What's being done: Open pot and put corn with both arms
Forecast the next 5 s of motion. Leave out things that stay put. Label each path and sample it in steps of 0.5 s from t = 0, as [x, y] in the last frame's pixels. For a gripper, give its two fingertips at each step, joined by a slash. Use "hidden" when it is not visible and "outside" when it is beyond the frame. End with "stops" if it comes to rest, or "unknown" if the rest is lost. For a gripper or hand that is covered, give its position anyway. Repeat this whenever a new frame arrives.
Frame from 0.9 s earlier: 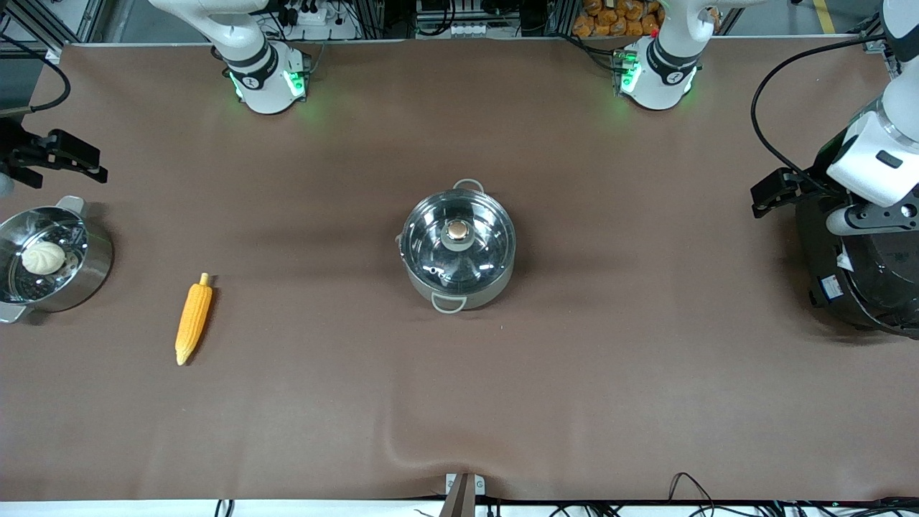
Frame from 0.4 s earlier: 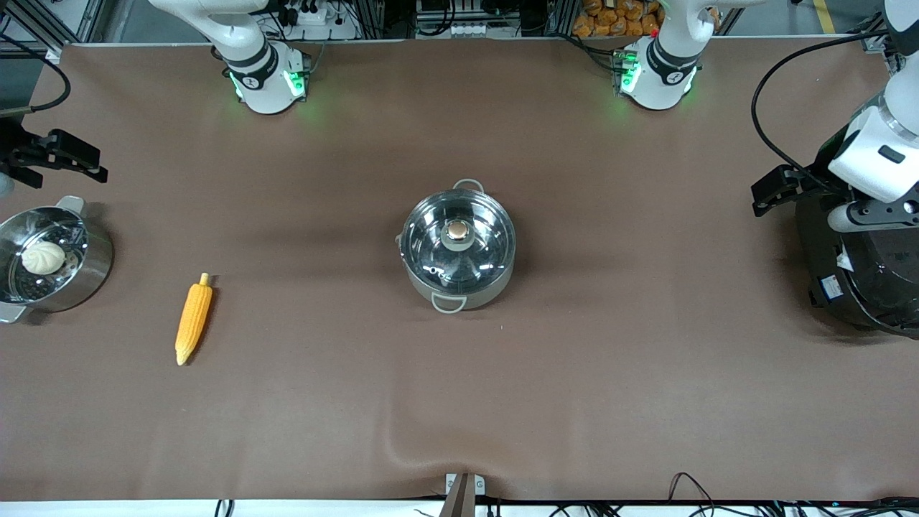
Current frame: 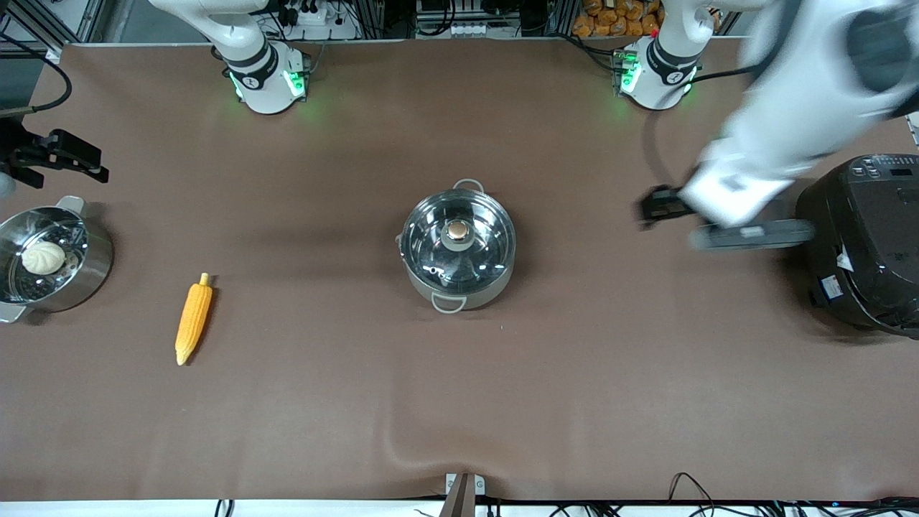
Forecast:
yellow corn cob: [194, 319] [194, 319] [194, 319] [194, 319] [194, 319] [194, 319] [192, 319] [189, 320] [191, 326] [269, 307] [408, 263]
glass pot lid with knob: [458, 240] [458, 240] [458, 240] [458, 240] [467, 240] [500, 243] [571, 255] [651, 276] stops
robot's left gripper: [643, 227]/[697, 223] [463, 241]/[506, 227] [439, 241]/[478, 225] [443, 240]/[473, 228] [446, 239]/[467, 230] [456, 233]/[478, 225] [567, 246]/[593, 239] [653, 277]/[677, 273] [636, 277]/[656, 273] [644, 278]/[670, 274] [668, 290]/[710, 283]
robot's right gripper: [46, 183]/[106, 178] [40, 217]/[99, 213] [46, 267]/[102, 266] [101, 296]/[148, 295] [138, 299]/[180, 299] [166, 313]/[204, 313] [168, 317]/[205, 318] [180, 317]/[198, 318] [183, 325]/[200, 324] [261, 311]/[278, 303] [392, 268]/[405, 256]

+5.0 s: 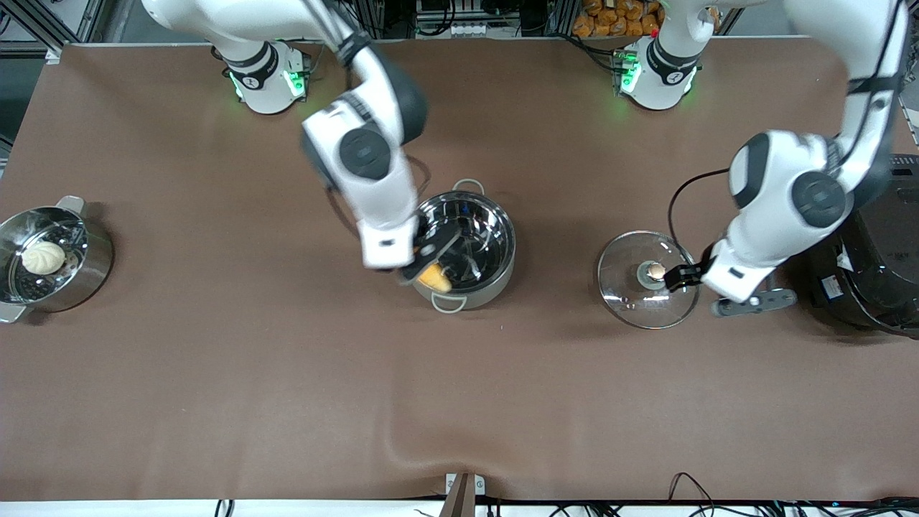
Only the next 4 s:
yellow corn cob: [418, 260] [454, 238] stops
robot's left gripper: [671, 289]/[714, 282] [711, 285]/[761, 275] [731, 279]/[783, 268] [730, 271]/[782, 260] [736, 264]/[790, 254] [753, 252]/[808, 242] [755, 238]/[812, 228] [762, 224]/[821, 214] [761, 216]/[821, 209]
robot's right gripper: [399, 264]/[412, 252] [444, 246]/[454, 233] [447, 252]/[456, 239] [445, 253]/[462, 232] [433, 257]/[458, 228] [349, 279]/[387, 253] [190, 284]/[239, 270] [92, 236]/[147, 229] [59, 183]/[117, 181]

